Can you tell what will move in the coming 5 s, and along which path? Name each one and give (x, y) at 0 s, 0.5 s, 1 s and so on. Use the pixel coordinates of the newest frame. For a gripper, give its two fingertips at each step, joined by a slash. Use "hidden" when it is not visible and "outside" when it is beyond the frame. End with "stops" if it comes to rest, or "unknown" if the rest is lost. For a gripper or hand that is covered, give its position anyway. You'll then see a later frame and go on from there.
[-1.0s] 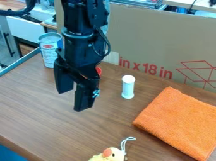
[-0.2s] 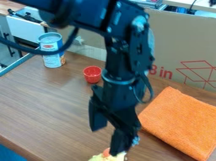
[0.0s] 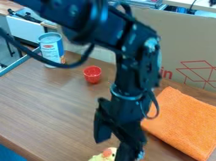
yellow plush duck: (105, 160) (105, 160) (105, 160) (104, 155) (99, 126) (53, 94) (17, 84) (8, 78) (20, 85) (25, 89) (23, 90)
black robot gripper: (102, 140)/(123, 160) (93, 149)/(113, 160) (87, 160)/(106, 160) (90, 156)/(101, 157) (86, 129)/(95, 138) (40, 98)/(49, 104) (11, 89)/(15, 92) (0, 85)/(7, 87) (11, 90)/(20, 92) (8, 84)/(24, 88) (10, 73)/(33, 79)

